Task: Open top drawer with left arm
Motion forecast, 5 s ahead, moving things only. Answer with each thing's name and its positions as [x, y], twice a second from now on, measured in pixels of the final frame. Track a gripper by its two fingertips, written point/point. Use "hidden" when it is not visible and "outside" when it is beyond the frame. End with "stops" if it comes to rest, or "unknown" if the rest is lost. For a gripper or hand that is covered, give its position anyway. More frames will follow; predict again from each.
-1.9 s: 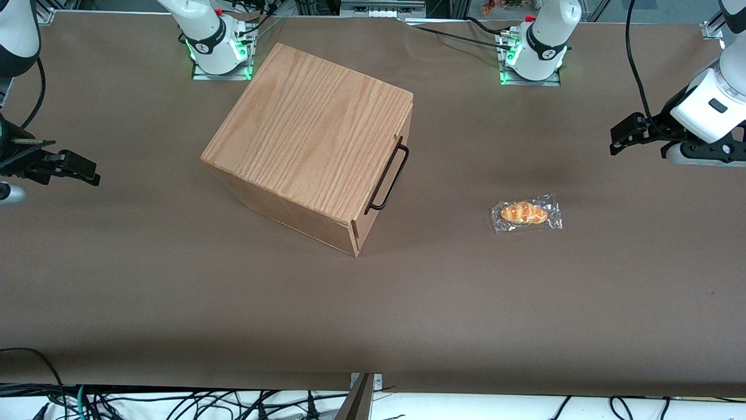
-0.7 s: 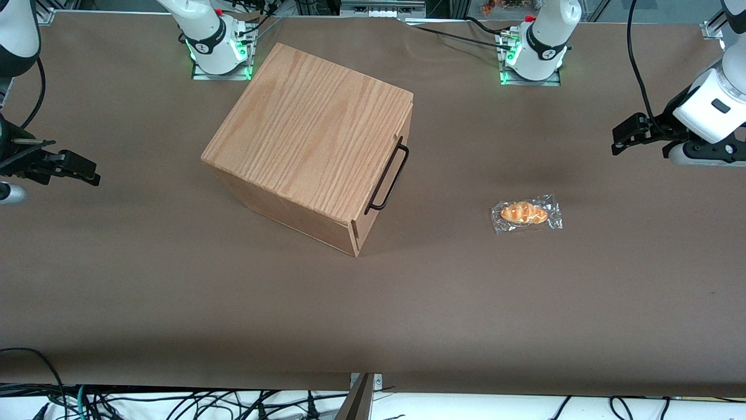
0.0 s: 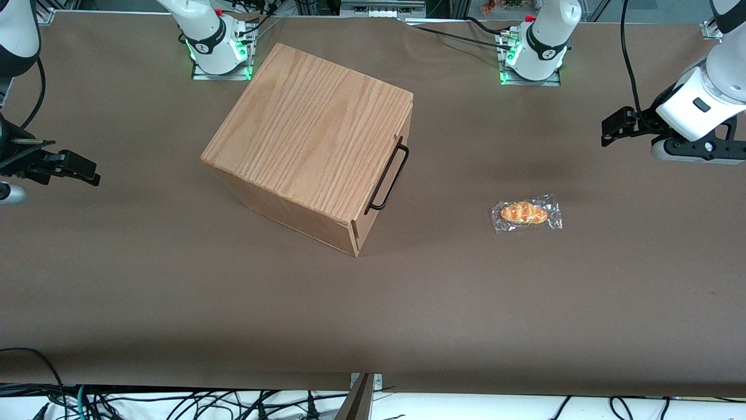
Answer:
wooden top drawer with black handle: [330, 153] [330, 153] [330, 153] [330, 153] [330, 153] [330, 153] [335, 155] [346, 160] [364, 168] [376, 173] [386, 177]
gripper: [603, 142]/[649, 145] [527, 141]/[564, 152] [429, 161]/[463, 179] [394, 171]/[426, 190] [393, 176]/[424, 194] [393, 177]/[424, 196] [393, 177]/[422, 196] [410, 186]/[441, 204] [427, 194]/[459, 211] [439, 199]/[470, 216] [447, 203]/[479, 219]

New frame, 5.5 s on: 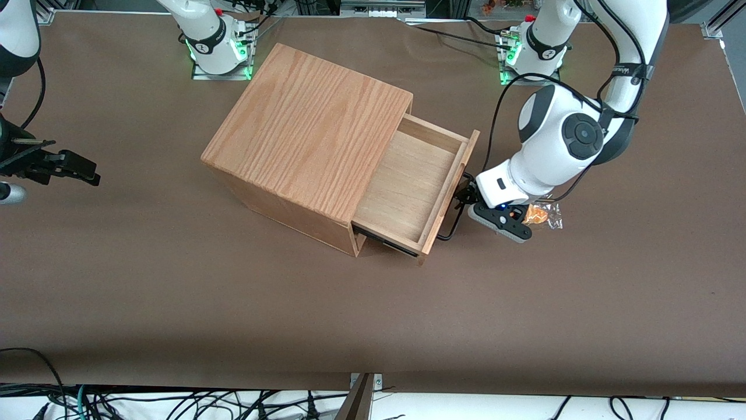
wooden top drawer with black handle: [395, 181] [410, 187] [413, 188] stops
gripper: [458, 207]/[490, 224] [475, 214]/[507, 230] [474, 214]/[507, 230] [474, 213]/[507, 230] [475, 212]/[507, 228] [476, 210]/[508, 226] [476, 209]/[508, 224] [478, 208]/[510, 223] [491, 200]/[526, 215] [568, 170]/[611, 184] [635, 154]/[688, 161]

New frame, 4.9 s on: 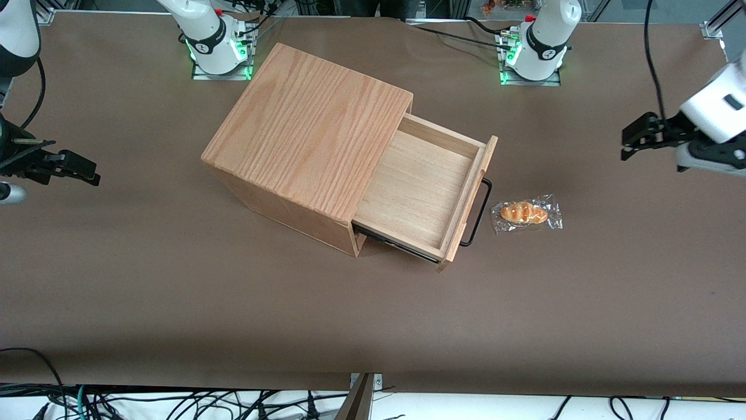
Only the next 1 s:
gripper: [622, 156]/[674, 166] [631, 149]/[682, 153] [618, 150]/[666, 153]

